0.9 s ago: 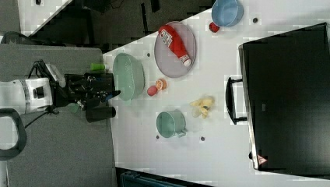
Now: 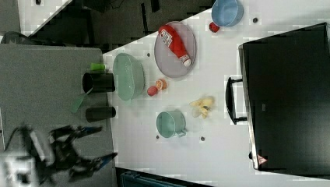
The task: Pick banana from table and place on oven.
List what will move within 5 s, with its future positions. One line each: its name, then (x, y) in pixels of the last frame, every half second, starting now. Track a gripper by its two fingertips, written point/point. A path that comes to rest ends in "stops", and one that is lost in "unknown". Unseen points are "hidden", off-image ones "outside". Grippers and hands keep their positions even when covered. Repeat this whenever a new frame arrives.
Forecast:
yellow plush peeled banana: (203, 106) (203, 106) (203, 106) (203, 106) (203, 111) (193, 104) (189, 100) (195, 98) (202, 97) (217, 95) (234, 93)
black robot gripper: (102, 129)/(117, 154) (133, 120)/(147, 143) (164, 112)/(176, 132) (195, 104)/(206, 120) (199, 112)/(209, 120) (187, 105)/(195, 112) (182, 100)/(190, 107) (187, 98)/(196, 106) (192, 96)/(202, 105) (204, 96)/(217, 109) (219, 96)/(234, 113)

